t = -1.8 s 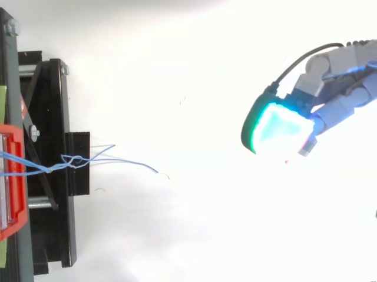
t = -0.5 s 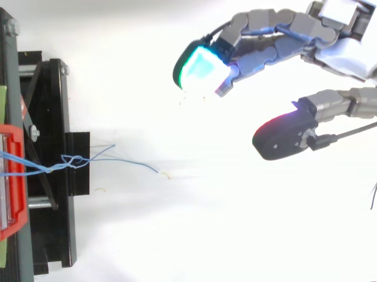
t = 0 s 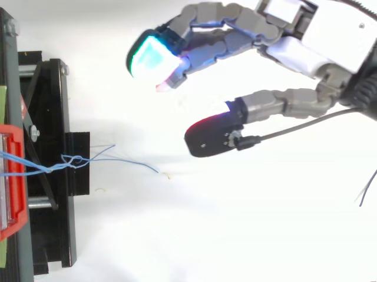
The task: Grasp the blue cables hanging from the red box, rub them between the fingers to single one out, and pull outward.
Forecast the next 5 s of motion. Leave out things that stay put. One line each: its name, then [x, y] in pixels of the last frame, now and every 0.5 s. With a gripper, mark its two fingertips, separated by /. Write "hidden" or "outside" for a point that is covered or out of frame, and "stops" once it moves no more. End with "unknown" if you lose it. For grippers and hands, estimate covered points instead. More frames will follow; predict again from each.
blue cable bundle: [66, 163] [66, 163] [66, 163] [66, 163] [66, 163] [66, 170] [66, 177] [66, 185] [66, 189] stops
robot gripper with glowing fingertips: [183, 133]/[141, 81] [125, 147]/[94, 99] [100, 158]/[75, 118] [97, 169]/[73, 133] [84, 180]/[58, 144] [80, 198]/[52, 162] [76, 217]/[46, 180] [74, 229]/[47, 198] [74, 231]/[51, 209] [74, 230]/[53, 213] [75, 230]/[57, 211]

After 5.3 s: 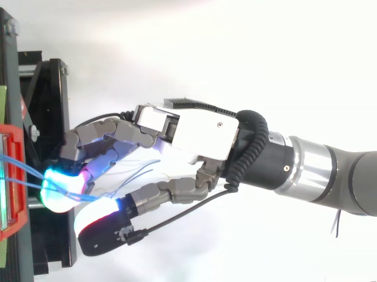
robot gripper with glowing fingertips: [75, 230]/[59, 210] [75, 231]/[63, 217] [74, 232]/[67, 223] [74, 230]/[70, 224] [72, 227]/[71, 220] [77, 223]/[74, 217] [84, 236]/[74, 217] [77, 224]/[74, 217] [80, 228]/[73, 218] [90, 242]/[72, 219] [83, 236]/[72, 219]

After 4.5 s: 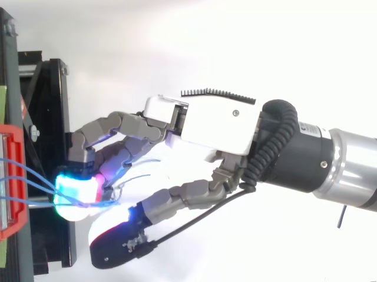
robot gripper with glowing fingertips: [90, 242]/[72, 219] [83, 236]/[72, 219] [77, 230]/[72, 219] [85, 234]/[72, 219] [64, 227]/[69, 220] [69, 228]/[72, 221] [83, 236]/[76, 222] [72, 240]/[76, 223] [65, 227]/[77, 223] [63, 220]/[77, 221] [67, 224]/[76, 222]

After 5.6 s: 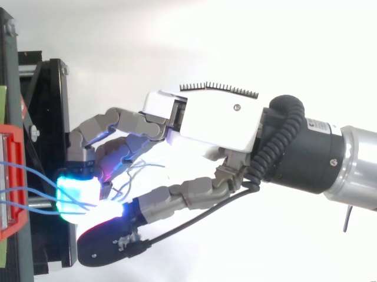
robot gripper with glowing fingertips: [78, 237]/[76, 222] [84, 240]/[81, 221] [88, 235]/[90, 220] [92, 224]/[100, 220] [99, 231]/[103, 220] [104, 240]/[103, 220] [90, 213]/[103, 218] [91, 216]/[103, 219] [96, 226]/[104, 221] [99, 232]/[104, 222] [95, 226]/[103, 221]

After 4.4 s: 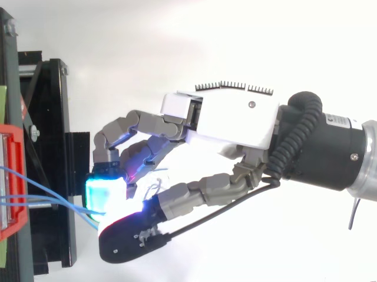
blue cable bundle: [71, 203] [72, 202] [73, 200] [73, 198] [67, 194] [67, 198] [68, 198] [67, 197] [66, 195] [63, 186] [62, 183]
robot gripper with glowing fingertips: [100, 234]/[104, 223] [96, 227]/[103, 221] [92, 220]/[102, 220] [89, 216]/[101, 220] [91, 224]/[101, 221] [96, 232]/[102, 223] [101, 240]/[103, 224] [103, 246]/[103, 224] [102, 242]/[103, 225] [103, 248]/[103, 225] [90, 221]/[103, 224]

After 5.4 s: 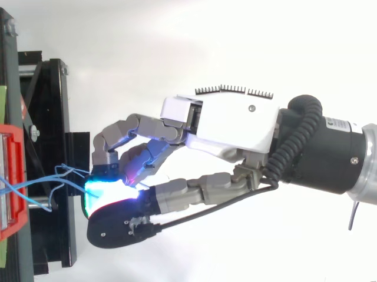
blue cable bundle: [63, 183] [64, 180] [68, 172] [69, 167] [70, 163] [71, 159] stops
robot gripper with glowing fingertips: [89, 220]/[103, 223] [96, 209]/[110, 212] [114, 184]/[127, 187] [118, 188]/[129, 191] [122, 193]/[131, 195] [127, 197]/[133, 199] [126, 200]/[133, 202] [126, 203]/[132, 204] stops

